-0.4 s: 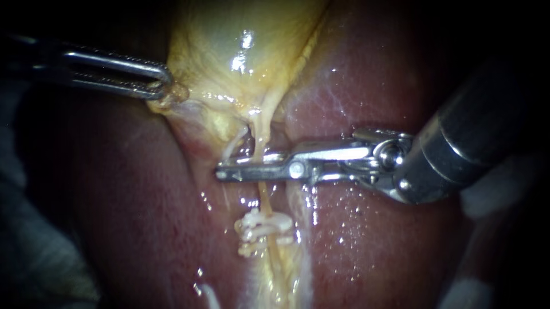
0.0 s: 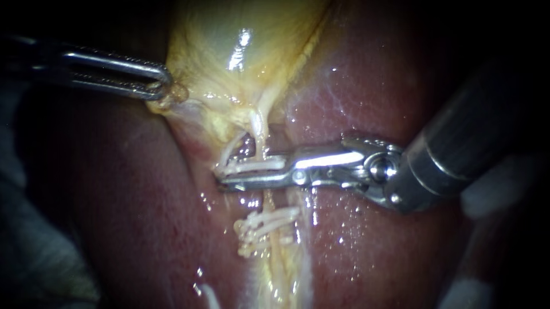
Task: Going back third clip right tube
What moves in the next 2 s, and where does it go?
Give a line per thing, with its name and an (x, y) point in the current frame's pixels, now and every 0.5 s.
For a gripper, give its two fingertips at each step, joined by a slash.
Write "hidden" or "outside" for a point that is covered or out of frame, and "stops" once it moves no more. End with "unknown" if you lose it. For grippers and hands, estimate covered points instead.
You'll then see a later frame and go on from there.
white surgical clip: (253, 167) (260, 161) (257, 161) (262, 162) (267, 163)
yellow-green gallbladder: (241, 60) (241, 60) (241, 60) (248, 61) (255, 62)
thin pale tissue tube: (264, 174) (268, 173) (266, 173) (272, 174) (278, 174)
left gripper: (169, 76)/(164, 94) (169, 76)/(164, 94) (168, 76)/(163, 94) (184, 82)/(179, 99) (200, 87)/(195, 103)
right gripper: (219, 171)/(219, 184) (245, 159)/(240, 182) (299, 144)/(294, 197) (321, 141)/(319, 197) (343, 137)/(343, 197)

